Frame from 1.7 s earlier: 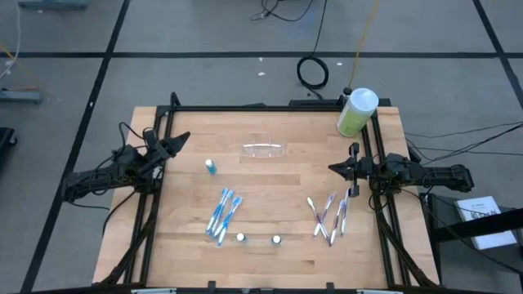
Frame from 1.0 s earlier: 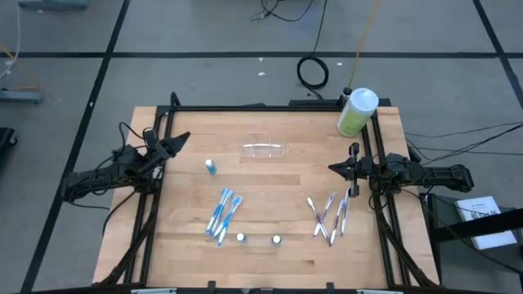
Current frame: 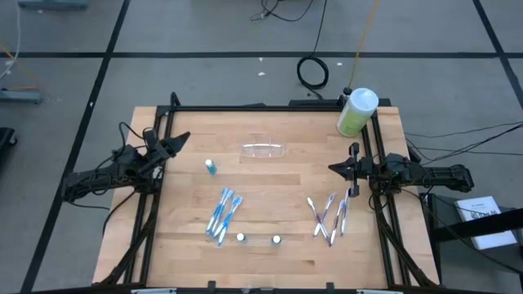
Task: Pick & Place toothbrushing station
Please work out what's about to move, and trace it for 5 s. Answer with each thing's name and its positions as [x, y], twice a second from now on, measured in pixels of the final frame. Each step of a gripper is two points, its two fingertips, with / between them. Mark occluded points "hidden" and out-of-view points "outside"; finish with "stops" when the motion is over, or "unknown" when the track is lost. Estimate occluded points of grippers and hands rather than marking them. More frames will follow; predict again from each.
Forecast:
robot's left gripper: [190, 133]/[190, 133] [190, 133]/[190, 133] [190, 133]/[190, 133] [190, 133]/[190, 133] [186, 131]/[185, 131] [199, 148]/[198, 148] [202, 155]/[201, 155] [201, 150]/[202, 152] [201, 147]/[201, 149] [205, 149]/[205, 151] [207, 152]/[208, 153]
robot's right gripper: [329, 169]/[329, 169] [329, 169]/[329, 169] [329, 169]/[329, 169] [329, 169]/[329, 169] [329, 169]/[329, 169] [329, 169]/[329, 169] [329, 168]/[329, 168] [329, 169]/[329, 169] [328, 170]/[328, 169] [328, 183]/[329, 175] [347, 192]/[353, 188]

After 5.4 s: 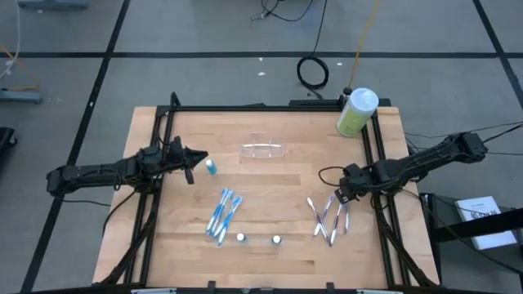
purple and white toothbrush: [346, 212] [351, 213] [356, 204] [324, 180] [303, 150] [293, 125] [295, 111] [292, 118] [284, 131] [279, 134] [274, 137]
robot's right gripper: [348, 193]/[354, 190] [350, 193]/[354, 191] [346, 188]/[346, 187] [314, 173]/[314, 173] [300, 139]/[301, 139] [291, 118]/[291, 118] [302, 97]/[303, 97] [296, 109]/[296, 108] [285, 120]/[285, 120] [275, 120]/[275, 119] [273, 125]/[273, 125]

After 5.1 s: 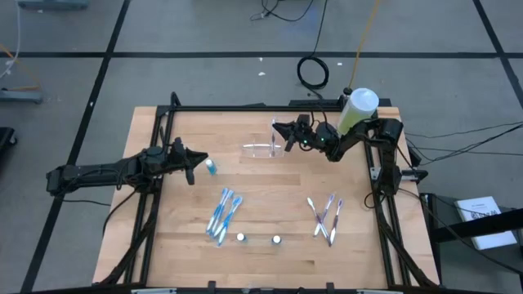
robot's right gripper: [273, 126]/[273, 125] [273, 126]/[274, 125] [274, 126]/[276, 123] [273, 132]/[277, 123] [279, 163]/[279, 153] [281, 172]/[282, 162] [281, 167]/[283, 157] [282, 164]/[285, 154] [315, 182]/[320, 175] [337, 200]/[344, 196] [339, 201]/[345, 198]

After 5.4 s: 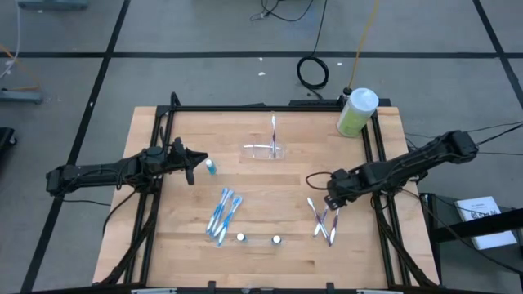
purple and white toothbrush: [336, 223] [336, 223] [337, 223] [344, 223] [348, 221] [342, 215] [328, 206] [310, 186] [302, 165] [304, 150] [307, 145]
robot's right gripper: [337, 203]/[344, 199] [339, 206]/[345, 202] [337, 206]/[343, 203] [339, 202]/[342, 200] [340, 200]/[342, 198] [334, 196]/[336, 195] [315, 189]/[317, 187] [302, 176]/[303, 174] [295, 153]/[295, 150] [303, 134]/[304, 131] [313, 137]/[314, 134]

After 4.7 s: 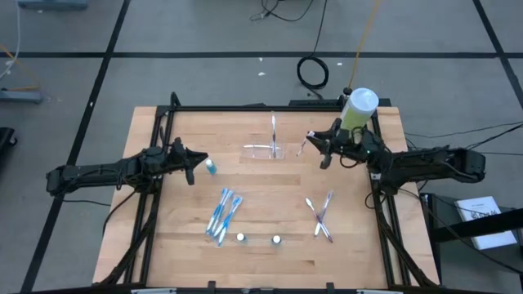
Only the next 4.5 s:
purple and white toothbrush: [305, 144] [308, 145] [311, 141] [309, 138] [302, 133] [291, 132] [284, 133] [285, 136] stops
robot's right gripper: [307, 135]/[308, 132] [313, 137]/[314, 135] [319, 134]/[319, 131] [319, 131]/[320, 128] [312, 127]/[313, 124] [293, 124]/[294, 121] [288, 121]/[288, 119] [286, 126]/[287, 124] [284, 131]/[285, 128] [284, 132]/[285, 129]

